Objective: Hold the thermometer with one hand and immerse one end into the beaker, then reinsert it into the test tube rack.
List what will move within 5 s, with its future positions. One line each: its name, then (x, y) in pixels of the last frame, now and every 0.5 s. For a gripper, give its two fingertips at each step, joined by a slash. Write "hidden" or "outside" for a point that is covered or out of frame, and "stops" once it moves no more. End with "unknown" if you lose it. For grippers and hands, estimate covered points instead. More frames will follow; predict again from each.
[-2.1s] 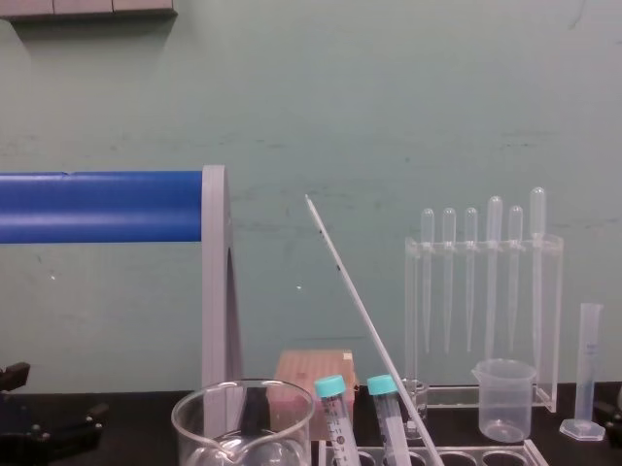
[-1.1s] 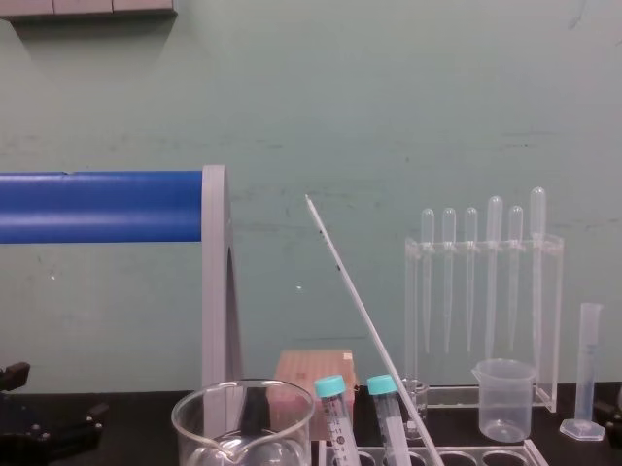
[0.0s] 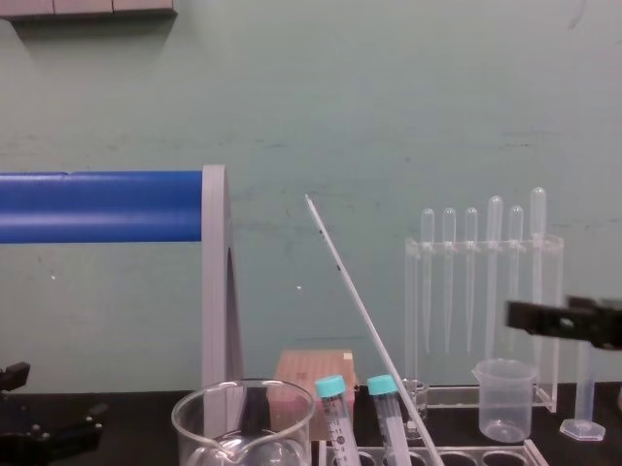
glass thermometer: (399, 382) (399, 382) (399, 382) (399, 382) (399, 382) (398, 367) (395, 328) (365, 267) (292, 174) (232, 127) (221, 267)
right black gripper: (511, 315)/(571, 305) (372, 280)/(419, 258) (316, 288)/(368, 267) (309, 289)/(353, 271) (319, 285)/(347, 273) (328, 263)/(345, 257) (336, 216)/(350, 212) (318, 153)/(331, 151) (263, 68)/(277, 67) (215, 24)/(228, 24) (191, 145)/(202, 145)

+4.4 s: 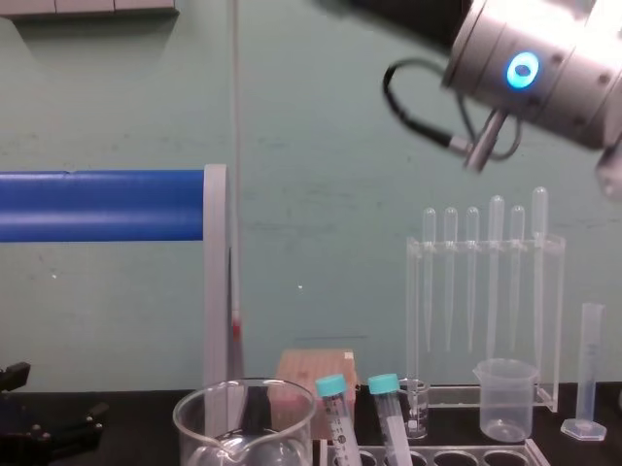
glass thermometer: (234, 99) (223, 239) (223, 322) (224, 349) (226, 347) (226, 348) (226, 349) stops
right black gripper: (220, 0)/(233, 0) (196, 121)/(207, 121) (188, 205)/(198, 204) (188, 233)/(199, 231) (190, 230)/(201, 228) (190, 232)/(200, 230) (189, 233)/(200, 231) (188, 236)/(199, 234) stops

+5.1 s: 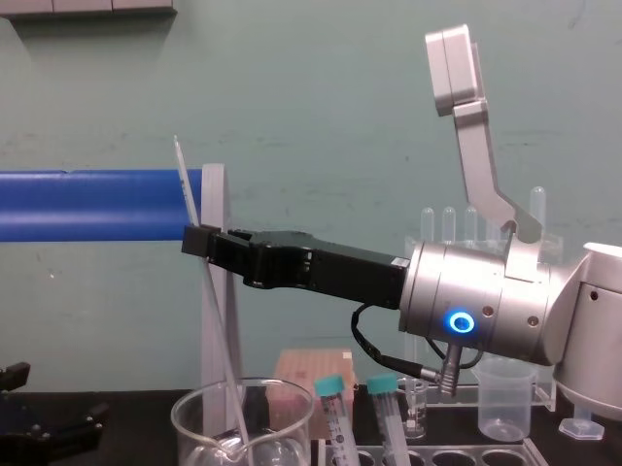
glass thermometer: (225, 352) (225, 352) (224, 355) (225, 356) (225, 357) (225, 358) (225, 344) (246, 265) (351, 126) (431, 172) (432, 255)
right black gripper: (187, 239)/(197, 236) (186, 239)/(196, 236) (185, 243)/(195, 240) (186, 243)/(197, 241) (186, 244)/(197, 241) (186, 245)/(197, 242) (187, 228)/(198, 226) (214, 144)/(224, 144) (332, 41)/(341, 41) (411, 50)/(419, 52) (407, 130)/(415, 130)

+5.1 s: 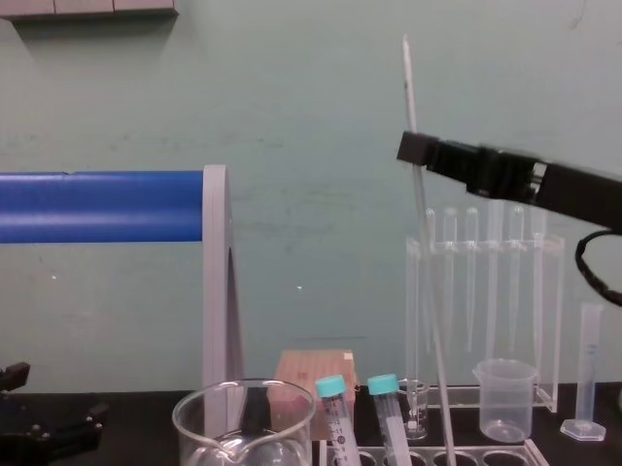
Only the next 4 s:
glass thermometer: (430, 267) (421, 337) (423, 358) (412, 373) (404, 380) stops
right black gripper: (403, 146)/(411, 146) (382, 220)/(392, 219) (376, 244)/(387, 241) (370, 248)/(385, 242) (377, 227)/(407, 221) (395, 193)/(444, 189) (550, 338)/(619, 330) (554, 357)/(620, 349) (554, 352)/(620, 344)

